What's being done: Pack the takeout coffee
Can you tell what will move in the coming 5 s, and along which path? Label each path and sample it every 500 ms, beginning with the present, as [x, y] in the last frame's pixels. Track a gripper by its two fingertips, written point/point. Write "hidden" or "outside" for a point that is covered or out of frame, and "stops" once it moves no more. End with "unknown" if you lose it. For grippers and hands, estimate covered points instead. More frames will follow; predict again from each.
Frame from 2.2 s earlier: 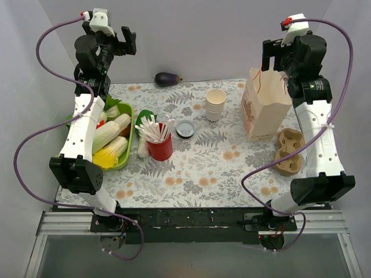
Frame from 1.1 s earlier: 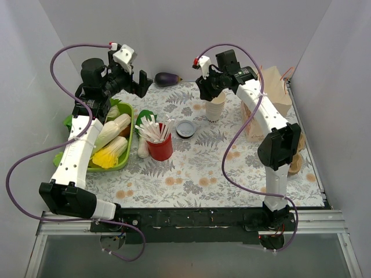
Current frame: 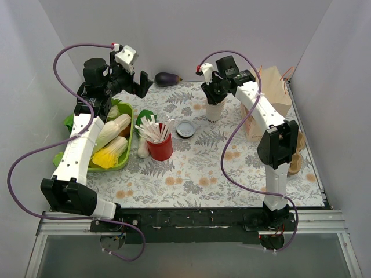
white paper cup: [216, 100] [217, 100] [217, 101] [220, 99] [221, 99] [222, 97] [226, 93] [224, 90] [222, 89] hidden [211, 160]
stack of paper cups: [215, 107] [216, 107] [217, 107] [218, 104] [219, 104] [221, 102] [224, 98] [222, 102] [217, 106] [216, 106] [218, 104]
robot's left gripper: [134, 68]/[153, 81] [134, 69]/[153, 82] [137, 71]/[155, 84] [143, 75]/[159, 86] [148, 77]/[163, 86] [149, 78]/[164, 87] [150, 80]/[165, 88] [150, 80]/[165, 88] [150, 80]/[165, 88] [152, 80]/[167, 89] [168, 86]/[183, 97]
robot's right gripper: [209, 102]/[212, 99] [211, 101]/[212, 100] [212, 101]/[212, 101] [217, 98]/[217, 98] [219, 96]/[219, 96] [222, 91]/[222, 91] [223, 88]/[223, 88] [219, 90]/[219, 90] [219, 80]/[219, 80] [216, 144]/[216, 144] [212, 166]/[212, 166]

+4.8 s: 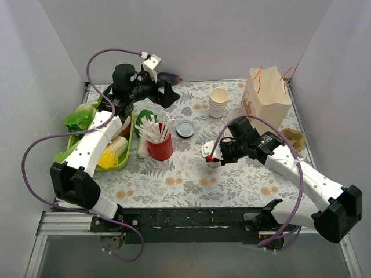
white paper cup: [213, 158] [208, 162] stops
robot's left gripper: [164, 84]/[179, 95] [165, 87]/[181, 97] [165, 90]/[181, 100] [139, 73]/[158, 78] [125, 77]/[142, 77] [138, 86]/[156, 89] stops
robot's right gripper: [215, 158]/[215, 158] [211, 169]/[211, 169] [216, 173]/[213, 165] [201, 132]/[201, 119] [192, 129]/[193, 122] [187, 136]/[187, 131] [186, 137]/[186, 133] [186, 136]/[186, 133] [187, 137]/[187, 135] [187, 133]/[187, 133] [188, 133]/[188, 133]

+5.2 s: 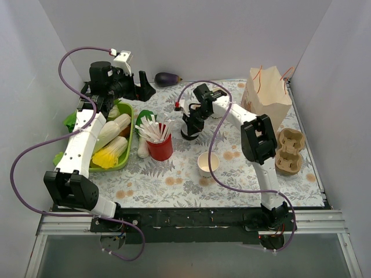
white plastic lid: [189, 129] [189, 128] [191, 119] [200, 117] [211, 138] [212, 155] [212, 160] [213, 164] [213, 162] [213, 160] [215, 159]
robot's left gripper: [137, 87]/[155, 90] [137, 87]/[155, 91] [140, 87]/[156, 92] [157, 79]/[169, 91] [183, 99]/[191, 116] [190, 118]/[196, 137] [191, 129]/[196, 148] [194, 136]/[198, 155] [195, 136]/[199, 155] [198, 136]/[203, 154] [203, 137]/[208, 154]
robot's right gripper: [188, 135]/[188, 135] [189, 133]/[189, 133] [188, 123]/[188, 123] [206, 117]/[206, 117] [217, 134]/[217, 134] [215, 154]/[215, 154] [215, 155]/[215, 155] [216, 159]/[216, 159] [214, 157]/[214, 157] [215, 154]/[215, 154] [217, 152]/[217, 152]

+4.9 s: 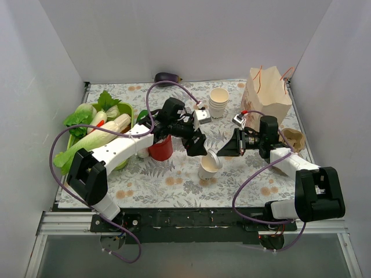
robot's left gripper: [203, 137]/[207, 154] [203, 142]/[208, 158] [201, 144]/[208, 158] [198, 148]/[205, 162] [197, 151]/[204, 165] [198, 153]/[204, 167] [198, 154]/[204, 168] [199, 156]/[204, 170] stops

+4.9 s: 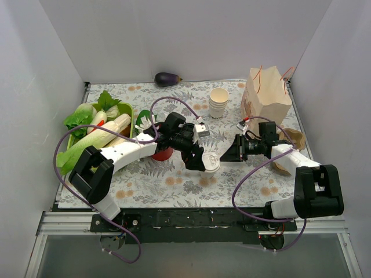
robot's left gripper: [202, 156]/[206, 170] [201, 152]/[208, 165] [197, 150]/[206, 159] [193, 155]/[203, 161] [192, 154]/[202, 159] [193, 153]/[203, 158] [197, 152]/[206, 157] [199, 156]/[207, 160] stops
robot's right gripper: [220, 158]/[221, 158] [219, 158]/[221, 159] [218, 158]/[221, 160] [216, 160]/[218, 162] [216, 160]/[218, 162] [216, 159]/[217, 161] [215, 159]/[217, 161] [215, 161]/[217, 164] stops

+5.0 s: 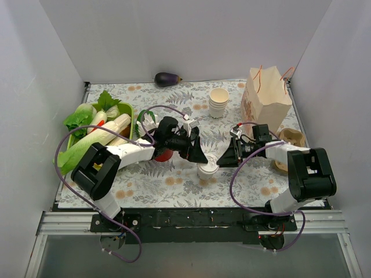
robot's left gripper: [200, 157]/[208, 161] [199, 147]/[209, 152] [189, 157]/[199, 162] [193, 161]/[201, 162] [194, 163]/[202, 162] [195, 164]/[202, 164] [196, 163]/[202, 164] [197, 160]/[204, 161] [196, 157]/[203, 156] [196, 159]/[203, 158] [199, 157]/[204, 158]

